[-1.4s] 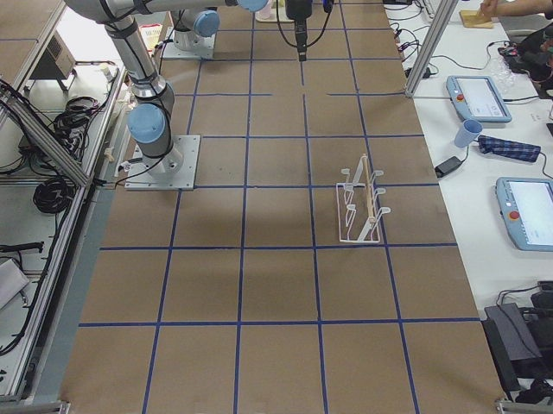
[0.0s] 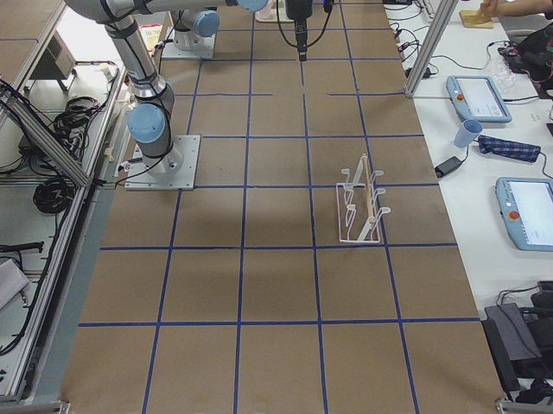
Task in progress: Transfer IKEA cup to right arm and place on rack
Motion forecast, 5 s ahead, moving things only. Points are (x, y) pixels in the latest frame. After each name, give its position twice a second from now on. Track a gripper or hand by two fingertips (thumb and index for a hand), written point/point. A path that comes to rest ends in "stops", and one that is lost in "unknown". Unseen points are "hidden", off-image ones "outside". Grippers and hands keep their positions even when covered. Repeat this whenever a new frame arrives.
robot's left gripper: outside outside outside outside (305, 13)/(305, 12) (302, 22)/(302, 21) (294, 24)/(294, 24) (287, 23)/(287, 22) stops
robot's right gripper: (303, 45)/(303, 61) (303, 45)/(303, 61) (303, 43)/(303, 60) (300, 35)/(296, 57) (302, 27)/(292, 53) (304, 11)/(287, 37) outside/(284, 24) (308, 5)/(284, 24) (304, 10)/(279, 27) (298, 12)/(273, 29) (295, 9)/(271, 25)

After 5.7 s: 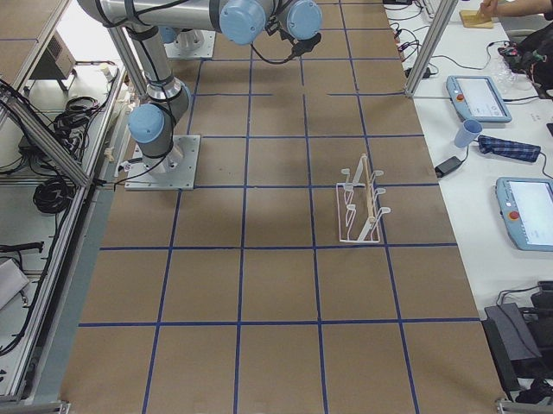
yellow cup: hidden hidden hidden hidden hidden (295, 66) (313, 97) (329, 122) (343, 142) (355, 160) (358, 165)
human hand: (482, 15)/(477, 16) (482, 15)/(477, 16) (482, 15)/(477, 16) (482, 15)/(477, 16) (482, 15)/(477, 16) (482, 15)/(477, 16) (482, 15)/(477, 16) (483, 14)/(478, 14) (484, 11)/(479, 11) (485, 9)/(481, 7) (486, 6)/(481, 4)
robot's left gripper: (285, 23)/(285, 22) (287, 30)/(283, 17) (288, 32)/(280, 5) (292, 32)/(285, 6) (294, 35)/(289, 11) (295, 36)/(290, 20) (303, 25)/(298, 26) outside/(302, 3) outside outside outside
robot's right gripper: (293, 7)/(273, 22) (291, 8)/(275, 21) (292, 9)/(276, 21) (299, 7)/(282, 20) (301, 26)/(287, 41) (302, 56)/(291, 71) (316, 82)/(311, 98) (340, 111)/(339, 126) (359, 136)/(359, 152) (360, 149)/(361, 164) (356, 154)/(357, 170)

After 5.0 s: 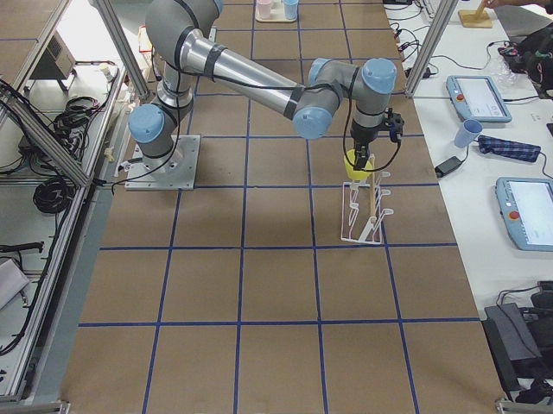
yellow cup: (358, 165) (357, 163) (355, 162) (352, 165) (351, 168) (355, 175) (352, 177) (348, 178) stops
robot's right gripper: (356, 154)/(357, 170) (356, 153)/(356, 169) (353, 151)/(354, 166) (349, 153)/(349, 168) (349, 157)/(349, 172) (349, 153)/(350, 174) (346, 139)/(346, 161) (326, 107)/(326, 128) (310, 75)/(309, 95) (299, 50)/(299, 68) (293, 48)/(293, 65)

